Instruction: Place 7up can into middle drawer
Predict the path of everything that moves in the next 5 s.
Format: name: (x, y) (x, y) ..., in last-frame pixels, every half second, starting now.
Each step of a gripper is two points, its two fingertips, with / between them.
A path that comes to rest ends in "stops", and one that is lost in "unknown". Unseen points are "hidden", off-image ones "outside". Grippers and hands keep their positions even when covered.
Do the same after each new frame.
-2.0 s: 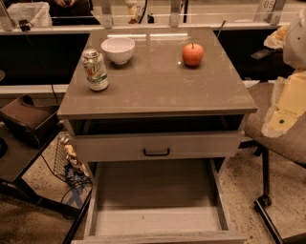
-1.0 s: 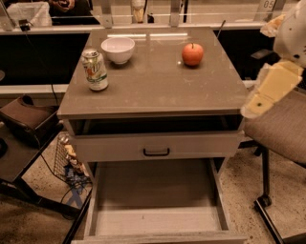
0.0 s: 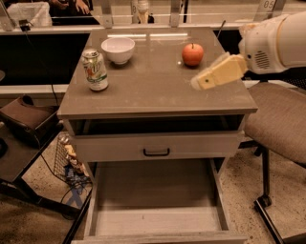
7up can: (95, 70) (95, 70) (95, 70) (95, 70) (95, 70) (95, 70) (95, 70) (92, 70) (89, 71) (87, 71) (86, 70)
robot gripper: (194, 84)/(240, 30) (193, 79)/(241, 25) (176, 75)/(223, 25) (138, 77)/(179, 35) (110, 81)/(151, 44) (94, 77)/(134, 44) (78, 73)/(116, 42) (68, 72)/(96, 47) (66, 68)/(86, 50) (68, 65)/(83, 51) (67, 63)/(82, 50)

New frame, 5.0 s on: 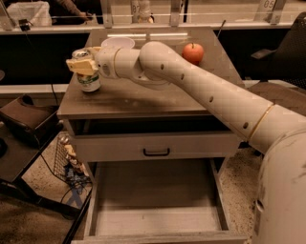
7up can: (86, 70) (90, 59) (91, 65) (111, 114) (141, 149) (166, 172) (172, 182) (169, 183) (153, 189) (140, 199) (138, 206)
robot gripper: (67, 63)/(82, 50) (68, 52)/(84, 36) (65, 58)/(83, 38) (87, 110)/(103, 87) (121, 146)/(134, 124) (151, 168)/(161, 150) (159, 182)/(167, 164) (156, 183)/(164, 165) (142, 192)/(147, 174) (131, 205)/(132, 186) (130, 213)/(130, 194)

